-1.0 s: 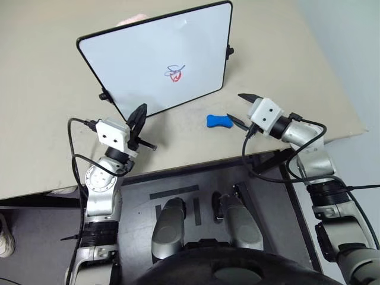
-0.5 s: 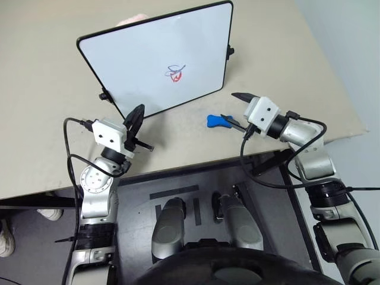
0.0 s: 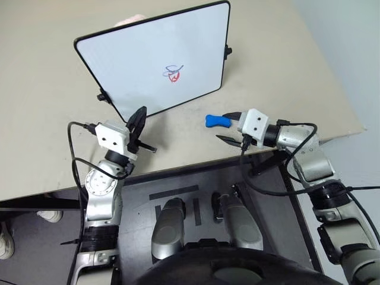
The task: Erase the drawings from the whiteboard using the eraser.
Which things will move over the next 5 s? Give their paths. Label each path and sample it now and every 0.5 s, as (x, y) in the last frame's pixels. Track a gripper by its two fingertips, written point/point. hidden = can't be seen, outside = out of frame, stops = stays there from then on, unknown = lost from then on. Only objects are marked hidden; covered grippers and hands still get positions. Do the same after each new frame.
blue bone-shaped eraser: (219, 121) (219, 121) (219, 121) (219, 121) (218, 122) (218, 121) (215, 117) (205, 98) (195, 79) (182, 68) (175, 77)
right gripper: (222, 115)/(216, 135) (220, 114)/(214, 134) (218, 116)/(213, 136) (217, 119)/(214, 129) (216, 122)/(215, 125) (216, 121)/(214, 125) (214, 116)/(212, 121) (204, 98)/(202, 103) (194, 80)/(192, 85) (182, 70)/(179, 74) (175, 77)/(173, 82)

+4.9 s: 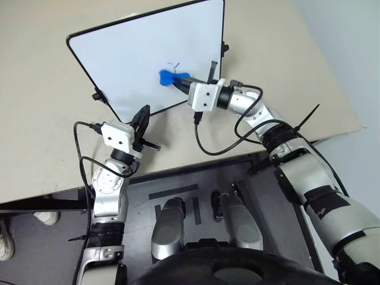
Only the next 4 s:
blue bone-shaped eraser: (174, 78) (179, 74) (173, 81) (177, 87) (172, 90) (179, 99) (205, 123) (216, 132) (216, 131)
right gripper: (174, 78)/(172, 83) (178, 74)/(176, 78) (173, 81)/(172, 85) (177, 87)/(175, 91) (172, 90)/(171, 94) (180, 100)/(178, 103) (205, 123)/(203, 126) (216, 126)/(213, 140) (219, 119)/(215, 137)

